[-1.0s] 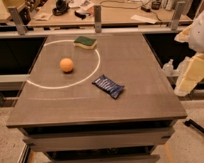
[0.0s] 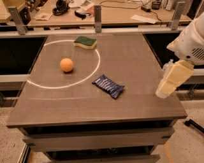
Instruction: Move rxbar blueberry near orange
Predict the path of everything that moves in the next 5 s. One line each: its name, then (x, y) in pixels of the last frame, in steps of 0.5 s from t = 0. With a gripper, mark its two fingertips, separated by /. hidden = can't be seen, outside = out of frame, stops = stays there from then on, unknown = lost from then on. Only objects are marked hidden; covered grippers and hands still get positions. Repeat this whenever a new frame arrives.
robot gripper with yellow fingers: (161, 95)/(168, 47) (148, 96)/(161, 54) (144, 96)/(158, 56) (133, 96)/(152, 58) (117, 99)/(136, 62) (104, 101)/(123, 65) (99, 102)/(117, 67) (96, 102)/(113, 68) (99, 101)/(115, 69) (100, 103)/(115, 73) (99, 102)/(113, 74)

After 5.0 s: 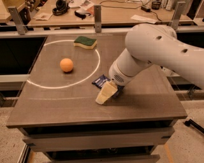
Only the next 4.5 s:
blue rxbar blueberry wrapper: (108, 86) (108, 87) (108, 90) (107, 87) (103, 82) (96, 76) (96, 76) (92, 72) (88, 68) (86, 68)
robot gripper with yellow fingers: (99, 102)/(113, 74) (99, 100)/(110, 77) (101, 94)/(105, 85) (100, 91)/(104, 82) (95, 86)/(99, 77) (88, 79)/(92, 70) (89, 79)/(93, 70) (85, 74)/(89, 66) (81, 71)/(85, 63) (79, 71)/(83, 62)

